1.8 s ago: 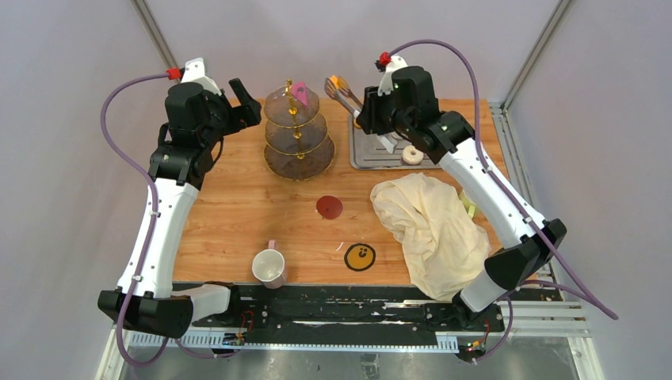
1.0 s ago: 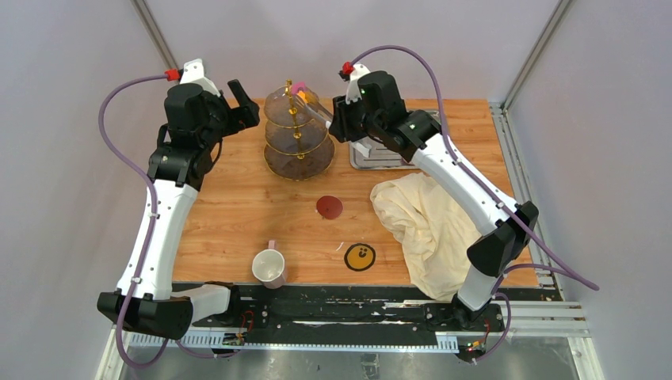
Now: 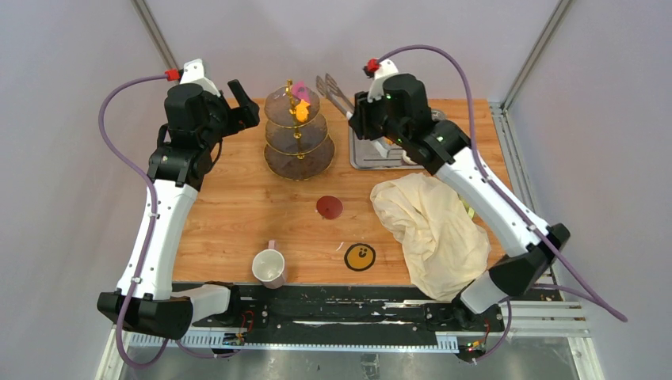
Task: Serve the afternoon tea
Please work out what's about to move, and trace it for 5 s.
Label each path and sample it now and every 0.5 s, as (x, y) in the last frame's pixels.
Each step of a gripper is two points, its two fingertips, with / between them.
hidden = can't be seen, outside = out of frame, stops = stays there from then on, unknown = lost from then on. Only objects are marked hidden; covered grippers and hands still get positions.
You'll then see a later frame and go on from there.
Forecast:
metal tongs: (351, 112) (405, 143) (416, 150) (418, 156) (432, 162) (435, 164) (425, 165) (419, 165) (421, 161) stops
white donut: (413, 154) (413, 154) (413, 154) (413, 154) (413, 154) (408, 153) (400, 151) (397, 148) (393, 149) stops
robot's left gripper: (224, 114)/(256, 105) (229, 117)/(262, 108) (242, 117)/(267, 109) (239, 128)/(266, 119) stops
robot's right gripper: (352, 121)/(361, 118) (414, 148)/(421, 148) (412, 153)/(418, 153) (416, 164)/(427, 164) (429, 162)/(439, 163) (426, 170)/(436, 173) (420, 167)/(429, 171) (415, 167)/(423, 171) (418, 163)/(424, 166) stops

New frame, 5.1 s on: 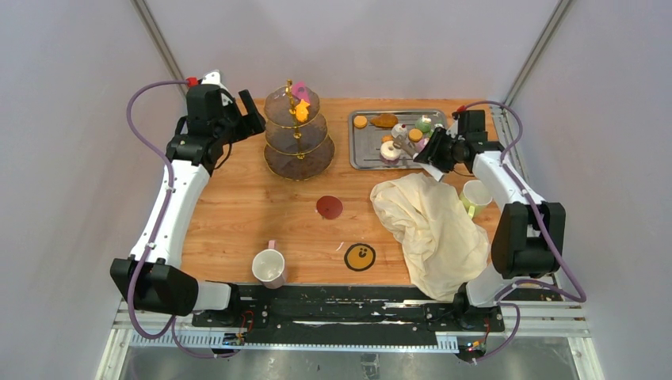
metal tongs: (419, 158) (416, 162) (417, 156) (421, 144) (390, 127) (351, 124) (337, 128) (340, 129) (338, 136) (333, 136) (331, 135)
orange fish-shaped pastry: (301, 110) (301, 110) (301, 110) (301, 110) (301, 110) (301, 110) (301, 110) hidden (315, 105) stops
white donut: (391, 150) (389, 149) (390, 139) (391, 123) (352, 106) (305, 105) (291, 110) (295, 110) stops
robot's left gripper: (236, 129)/(263, 120) (236, 129)/(263, 120) (236, 129)/(263, 120) (233, 128)/(260, 118) (232, 124)/(256, 111) (232, 110)/(254, 96) (241, 115)/(262, 103) (252, 129)/(274, 118) (256, 145)/(279, 135) (238, 142)/(264, 132) (235, 144)/(262, 135)
robot's right gripper: (416, 160)/(425, 165) (413, 165)/(419, 168) (415, 159)/(421, 162) (419, 150)/(426, 153) (387, 129)/(394, 129) (344, 132)/(351, 131) (338, 134)/(345, 132) (342, 135)/(349, 134) (341, 142)/(348, 140) (335, 140)/(342, 139) (331, 139)/(338, 139)

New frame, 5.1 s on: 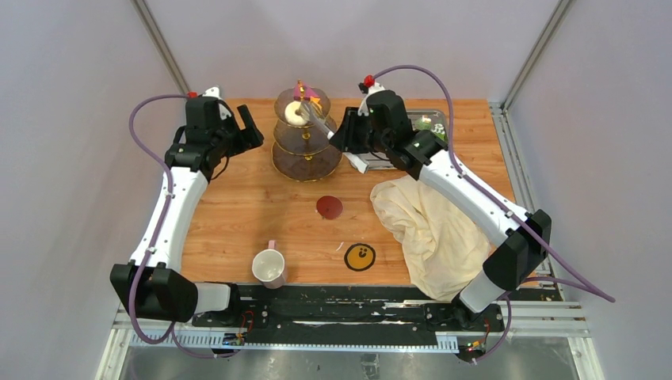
metal tongs: (331, 135) (329, 135) (332, 131) (373, 137) (441, 163) (437, 158) (435, 152) (433, 147) (390, 146) (355, 142) (345, 143)
pink cupcake: hidden hidden hidden hidden (424, 148) (424, 148) (424, 141) (423, 134) (372, 130) (331, 126) (321, 127)
robot's left gripper: (236, 145)/(262, 136) (235, 146)/(262, 137) (237, 148)/(263, 138) (238, 147)/(264, 138) (242, 173)/(267, 164) (236, 172)/(263, 163) (231, 169)/(258, 159) (231, 169)/(258, 160) (229, 168)/(256, 158) stops
robot's right gripper: (332, 140)/(339, 140) (328, 140)/(338, 140) (333, 138)/(344, 138) (372, 143)/(380, 143) (435, 168)/(443, 169) (430, 165)/(443, 167) (427, 159)/(440, 160) (429, 156)/(438, 157) (395, 149)/(404, 149) (350, 147)/(359, 145) (342, 142)/(350, 140)

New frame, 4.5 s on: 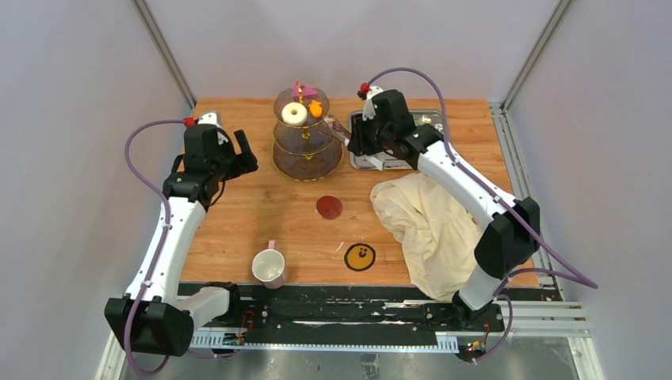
metal tongs: (354, 142) (344, 143) (342, 155) (370, 203) (376, 218) (376, 218) (371, 219) (339, 226) (307, 232) (299, 230) (297, 228)
pink cupcake: (330, 126) (320, 127) (313, 127) stops
robot's left gripper: (226, 167)/(255, 158) (226, 167)/(255, 159) (226, 167)/(255, 159) (227, 167)/(256, 159) (227, 167)/(255, 159) (227, 169)/(256, 161) (227, 169)/(256, 161) (223, 170)/(252, 161) (199, 178)/(229, 162) (191, 178)/(221, 159) (196, 175)/(227, 157)
robot's right gripper: (350, 147)/(358, 144) (341, 142)/(350, 139) (332, 136)/(345, 133) (345, 135)/(357, 132) (368, 184)/(379, 181) (362, 211)/(371, 209) (367, 211)/(367, 211) (335, 206)/(336, 205) (297, 235)/(297, 235) (284, 239)/(294, 224) (302, 242)/(315, 224)

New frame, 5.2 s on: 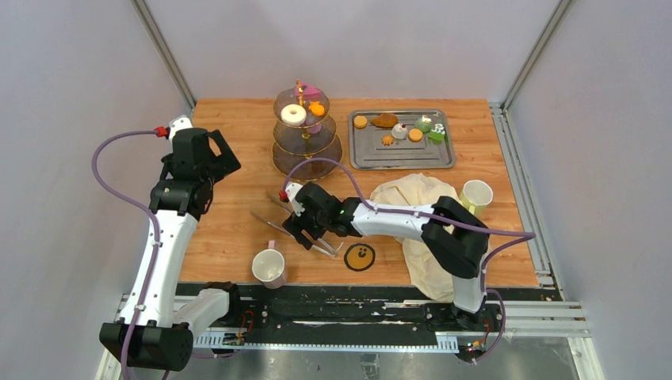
metal tongs: (297, 228) (297, 228) (297, 228) (299, 228) (306, 230) (362, 185) (410, 166) (438, 148) (455, 153) (447, 159) (444, 160)
robot's left gripper: (199, 175)/(230, 158) (199, 174)/(230, 157) (199, 175)/(230, 158) (199, 175)/(230, 159) (199, 175)/(230, 159) (197, 173)/(228, 156) (203, 170)/(233, 154) (203, 166)/(234, 151) (208, 166)/(239, 153) stops
robot's right gripper: (298, 241)/(313, 221) (292, 247)/(307, 225) (288, 242)/(303, 226) (291, 240)/(303, 229) (303, 236)/(306, 233) (357, 191)/(361, 187) (418, 176)/(422, 175) (433, 150)/(438, 150) (451, 154)/(457, 155) (444, 163)/(454, 165) (443, 163)/(454, 165)

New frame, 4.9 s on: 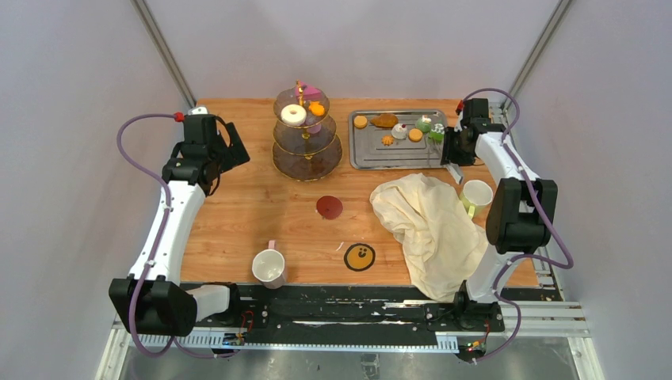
metal tongs: (444, 161) (442, 160) (438, 154) (440, 152) (442, 150) (445, 153) (400, 166) (365, 177) (346, 170) (338, 161) (335, 156)
green cake slice: (437, 132) (437, 132) (434, 131) (434, 131) (433, 130) (428, 127) (363, 132) (318, 149) (299, 146) (293, 139) (291, 135)
robot's right gripper: (443, 163)/(454, 165) (441, 161)/(453, 163) (436, 158)/(447, 160) (439, 157)/(450, 158) (444, 154)/(446, 154) (446, 161)/(449, 161) (394, 167)/(397, 166) (364, 183)/(367, 181) (344, 172)/(347, 170) (335, 164)/(338, 162) (330, 161)/(335, 158)

